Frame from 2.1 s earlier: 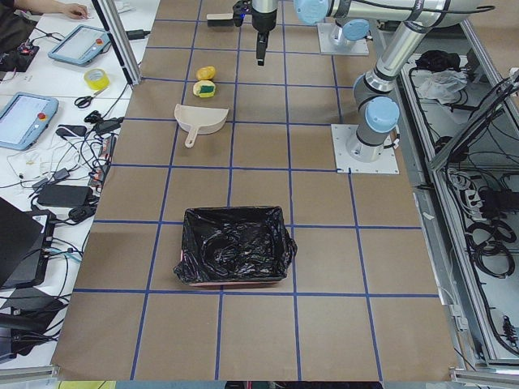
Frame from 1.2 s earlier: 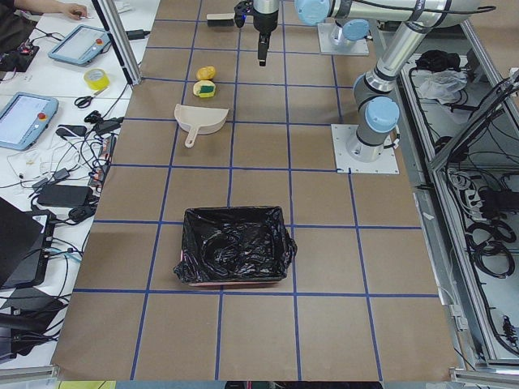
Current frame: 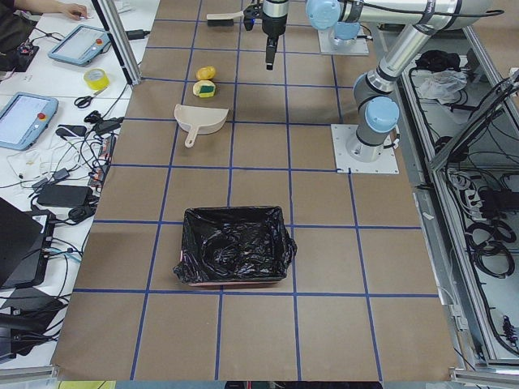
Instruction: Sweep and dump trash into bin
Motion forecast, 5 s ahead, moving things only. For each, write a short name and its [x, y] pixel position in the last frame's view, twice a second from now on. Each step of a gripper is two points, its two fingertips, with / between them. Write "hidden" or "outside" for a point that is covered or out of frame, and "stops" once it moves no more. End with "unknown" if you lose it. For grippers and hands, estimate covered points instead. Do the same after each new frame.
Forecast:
hand brush with black bristles: [226, 18] [226, 18] [226, 18] [226, 17] [225, 16] [224, 16] [217, 29] [211, 43] [207, 56] [209, 64] [210, 70]
robot's left gripper: [269, 70]/[272, 54] [269, 70]/[271, 54] [268, 70]/[271, 54] [267, 71]/[270, 54] [264, 71]/[267, 54] [262, 72]/[267, 56] [255, 85]/[265, 70] [249, 100]/[266, 87] [234, 107]/[257, 101] [218, 116]/[242, 113] [205, 124]/[229, 120]
robot's right gripper: outside outside [248, 8]/outside [249, 19]/[246, 11] [248, 18]/[247, 14] [245, 14]/[245, 12] [235, 17]/[235, 14] [230, 38]/[230, 34] [232, 56]/[232, 51] [236, 66]/[237, 62] [238, 72]/[239, 67]

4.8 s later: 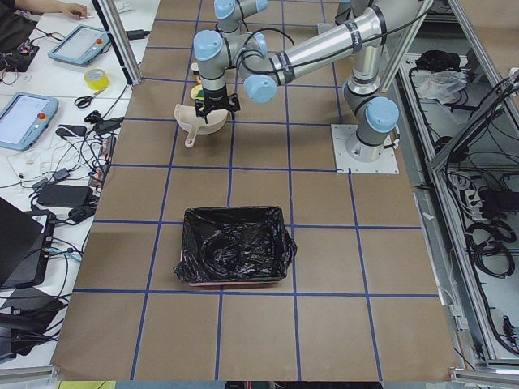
hand brush with black bristles: [210, 70] hidden hidden hidden hidden hidden hidden hidden hidden [197, 65] [188, 55]
beige dustpan: [200, 122] [199, 126] [198, 130] stops
orange potato-shaped item: [204, 80] [202, 89] [200, 98] hidden hidden hidden hidden hidden hidden hidden hidden
robot's left gripper: [209, 122]/[232, 118] [198, 125]/[221, 121] [183, 129]/[206, 126] [181, 134]/[203, 132] [180, 134]/[202, 132] [181, 139]/[203, 136] [184, 142]/[205, 139] [186, 153]/[207, 148] [187, 154]/[208, 149] [188, 153]/[208, 148] [192, 152]/[205, 149]
robot's right gripper: [238, 71]/[239, 66] [237, 76]/[237, 71] [238, 86]/[239, 82] [238, 94]/[239, 90] [234, 95]/[235, 91] [232, 95]/[233, 91] [226, 95]/[228, 93] [225, 94]/[227, 92] [228, 82]/[229, 78] [221, 69]/[222, 64] [212, 57]/[213, 53]

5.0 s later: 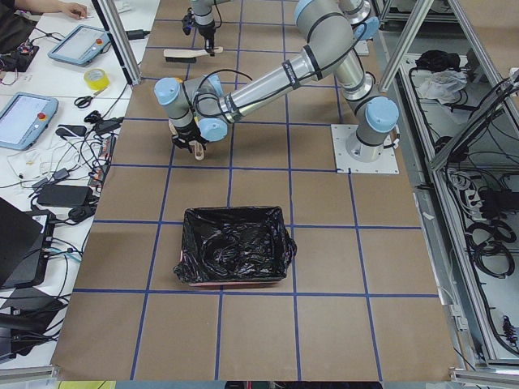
hand brush with black bristles: [188, 55] [184, 58] [179, 62] hidden hidden hidden hidden hidden hidden hidden [213, 11]
robot's left gripper: [192, 152]/[205, 149] [194, 148]/[202, 146] [195, 144]/[202, 142] stops
robot's right gripper: [212, 58]/[213, 53] [206, 55]/[205, 51] [201, 59]/[200, 54] [204, 67]/[203, 63] [213, 82]/[212, 78] [216, 94]/[216, 90] [220, 106]/[222, 102] [221, 107]/[223, 105] [223, 78]/[225, 75] [227, 37]/[229, 34] [234, 12]/[235, 8]

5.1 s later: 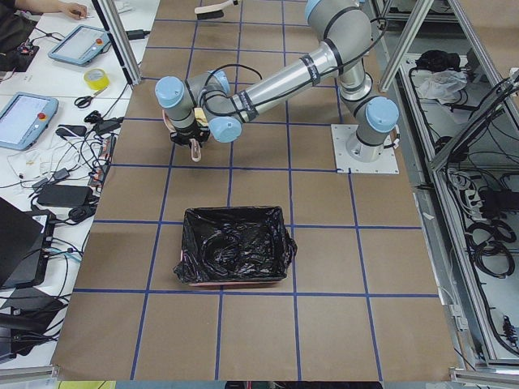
hand brush with black bristles: [213, 11] [216, 12] [219, 14] [221, 15] [221, 15] [222, 15] [222, 16] [223, 17] stops
beige dustpan: [192, 128] [203, 144] [214, 161] [225, 177] [239, 203] [248, 227] [253, 248] [255, 256] [254, 257] [254, 256] [255, 252]
yellow and green sponge: hidden hidden hidden [234, 177] [244, 201] [247, 225] [246, 248] [245, 257] [243, 259] [245, 257] [251, 252]
pale yellow curved food piece: [199, 117] [213, 134] [227, 151] [241, 168] [251, 192] [255, 215] [255, 237] [255, 248] [255, 252] [257, 251] [262, 245]
robot's left gripper: [192, 146]/[201, 145] [197, 163]/[206, 162] [210, 186]/[220, 186] [221, 204]/[231, 204] [229, 228]/[239, 229] [229, 255]/[240, 258] [222, 276]/[233, 280] [212, 279]/[222, 285] [212, 276]/[221, 282] [214, 267]/[222, 273] [218, 258]/[227, 265]
robot's right gripper: [235, 8]/[236, 4] [237, 6]/[237, 3] [240, 13]/[240, 10] [242, 13]/[242, 10] [242, 12]/[243, 10] [243, 15]/[243, 12] [243, 15]/[243, 12] [243, 15]/[243, 13] [243, 16]/[243, 10] [241, 13]/[241, 6] outside

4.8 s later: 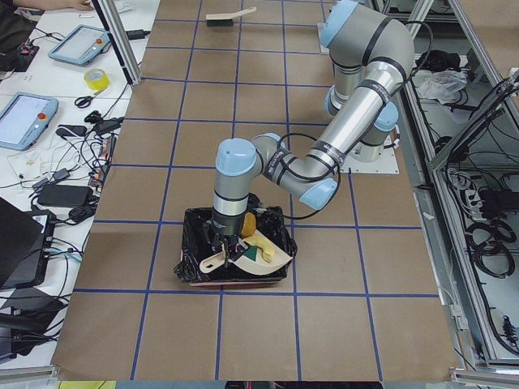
beige dustpan: [255, 252] [257, 252] [255, 251] [249, 249] [245, 248] [245, 244] [244, 240] [246, 237] [249, 233] [252, 229] [254, 225]
yellow and green sponge: [250, 253] [252, 250] [252, 248] [247, 245] [244, 243] [244, 238] [245, 233] [245, 235] [246, 239] [247, 244] [248, 250]
robot's left gripper: [217, 260]/[226, 266] [220, 255]/[228, 262] [220, 252]/[228, 258] [213, 246]/[222, 253] [210, 243]/[219, 249] [209, 232]/[218, 238] [213, 224]/[223, 230] [220, 219]/[230, 225] [226, 213]/[236, 218] [232, 205]/[243, 211] [233, 204]/[243, 209]
robot's right gripper: [239, 4]/outside outside outside outside outside stops

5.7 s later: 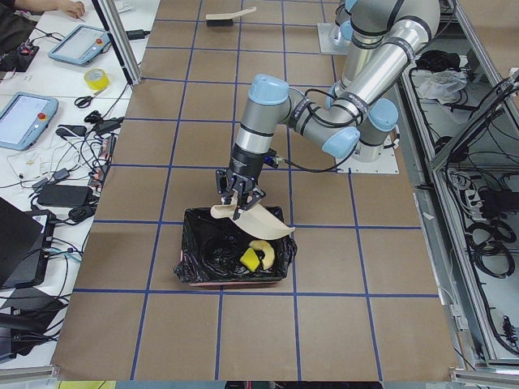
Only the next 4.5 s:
beige dustpan: [257, 219] [249, 189] [241, 159] [233, 141] [226, 125] [222, 121] [218, 116] [212, 116] [207, 117] [204, 118]
long reacher stick with green handle: hidden hidden hidden hidden [17, 67] [32, 86] [47, 105] [50, 111] [52, 114] [54, 117]
robot's left gripper: [225, 214]/[234, 220] [229, 200]/[239, 205] [226, 179]/[236, 182] [221, 157]/[231, 158] [220, 142]/[229, 141] [220, 136]/[228, 134] [219, 133]/[227, 131] [216, 133]/[224, 131] [206, 129]/[214, 128] [199, 136]/[207, 136]

